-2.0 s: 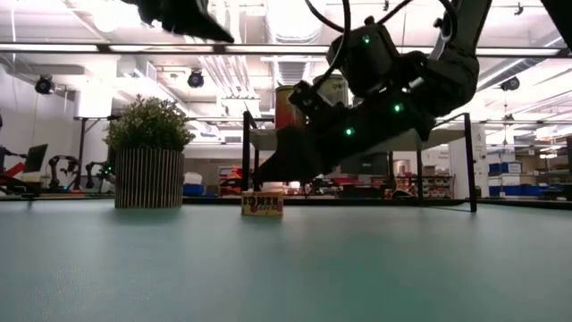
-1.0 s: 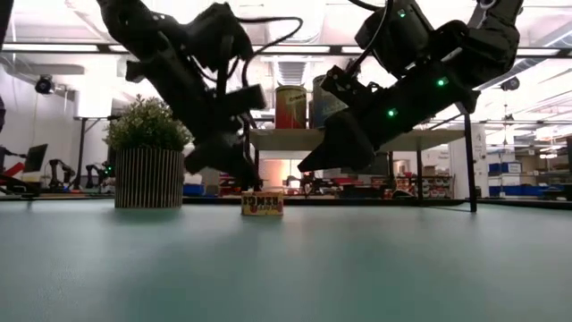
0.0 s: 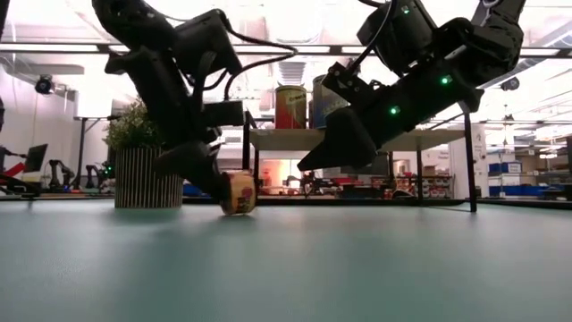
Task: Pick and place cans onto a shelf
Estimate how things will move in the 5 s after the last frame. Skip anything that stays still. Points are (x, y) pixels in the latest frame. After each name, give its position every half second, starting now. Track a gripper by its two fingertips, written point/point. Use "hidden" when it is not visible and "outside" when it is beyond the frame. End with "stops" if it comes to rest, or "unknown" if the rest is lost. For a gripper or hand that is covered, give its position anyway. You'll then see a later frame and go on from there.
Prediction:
short yellow can: (238, 192) (239, 193) (235, 193) (221, 193) (183, 192) (176, 192) (174, 192) (174, 192) (178, 186) (198, 151) (233, 97)
robot's left gripper: (224, 201)/(224, 201) (203, 202)/(203, 202) (254, 154)/(254, 154) (224, 180)/(224, 180) (208, 150)/(208, 150) (184, 148)/(181, 152) (184, 168)/(171, 181) (180, 187)/(164, 198) (177, 185)/(171, 191) (197, 143)/(191, 148) (247, 28)/(246, 30)
robot's right gripper: (300, 167)/(301, 166) (300, 166)/(300, 166) (299, 165)/(299, 165) (300, 166)/(300, 166) (300, 166)/(300, 166) (300, 166)/(300, 166) (300, 167)/(301, 167) (301, 168)/(301, 168) (301, 168)/(302, 168) (297, 160)/(297, 160) (308, 72)/(308, 72)

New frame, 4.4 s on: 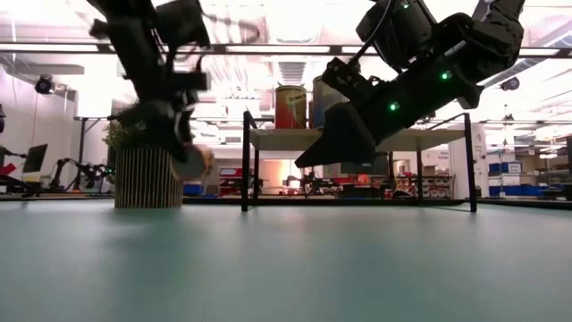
short yellow can: (191, 162) (226, 108) (261, 54) (290, 11) (290, 11) hidden hidden hidden hidden hidden (366, 12)
robot's left gripper: (190, 158)/(184, 164) (237, 54)/(235, 57) outside/(268, 1) outside outside outside outside outside outside outside outside
robot's right gripper: (298, 164)/(299, 164) (301, 98)/(301, 98) outside outside outside outside outside outside outside outside outside

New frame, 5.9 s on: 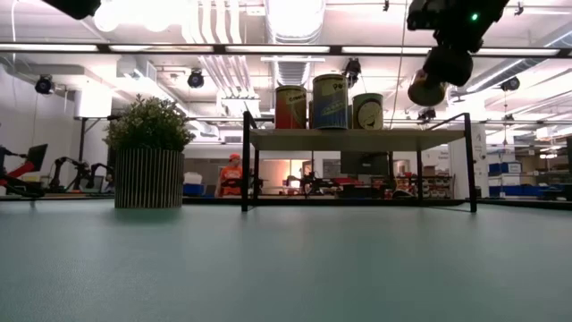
short yellow can: (427, 89) (424, 102) (420, 116) (419, 120) (418, 121) (417, 122) stops
robot's right gripper: (426, 86)/(429, 76) (417, 100)/(420, 90) (417, 109)/(420, 97) (412, 115)/(416, 102) (408, 114)/(415, 102) (400, 95)/(404, 94) (424, 120)/(424, 120) (419, 114)/(419, 114) (413, 114)/(413, 114) (407, 102)/(407, 102) (418, 119)/(418, 119)

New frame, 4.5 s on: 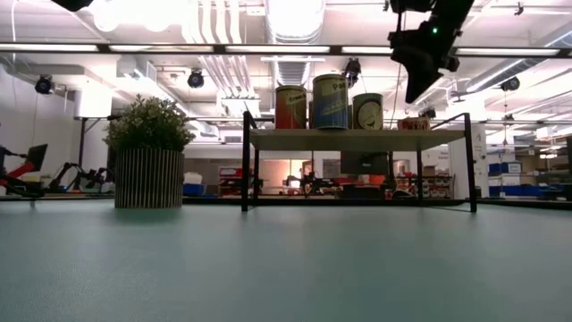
robot's right gripper: (407, 102)/(407, 102) (418, 119)/(418, 119) (414, 121)/(414, 121) (408, 104)/(408, 104) (395, 90)/(395, 90) (376, 72)/(376, 72) (355, 94)/(355, 94) (358, 108)/(358, 108) (361, 109)/(361, 109) (360, 107)/(360, 107) (363, 104)/(363, 104)

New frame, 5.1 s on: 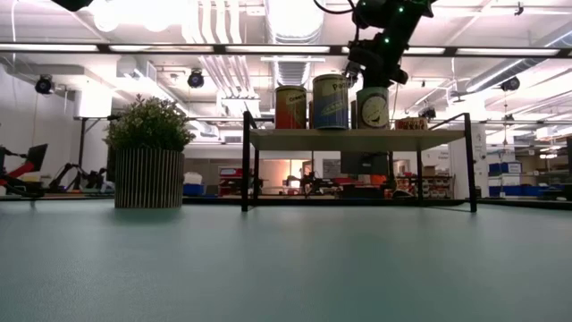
robot's left gripper: outside outside outside (274, 39)/(274, 39) (292, 80)/(292, 80) (293, 103)/(293, 103) (294, 101)/(294, 101) (294, 95)/(294, 95) (290, 101)/(290, 101) stops
robot's right gripper: (363, 104)/(363, 104) (363, 90)/(363, 90) (371, 41)/(371, 41) (392, 39)/(392, 39) (394, 55)/(394, 55) (393, 62)/(393, 62) stops

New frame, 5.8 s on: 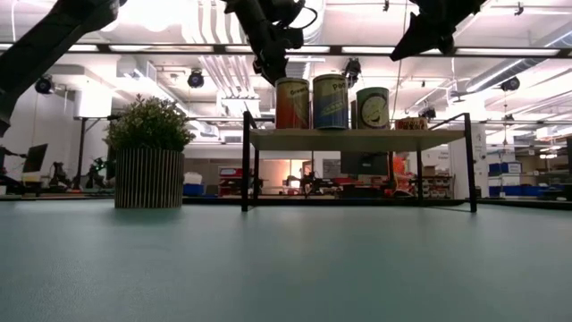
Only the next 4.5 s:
robot's left gripper: (289, 98)/(289, 98) (288, 98)/(288, 98) (287, 96)/(287, 96) (289, 92)/(289, 92) (284, 60)/(284, 60) (285, 38)/(285, 38) (276, 98)/(276, 98) (285, 91)/(285, 91) stops
robot's right gripper: (391, 59)/(391, 59) (391, 59)/(391, 59) (391, 59)/(391, 59) (391, 59)/(391, 59) (391, 59)/(391, 59) (403, 51)/(403, 51) stops

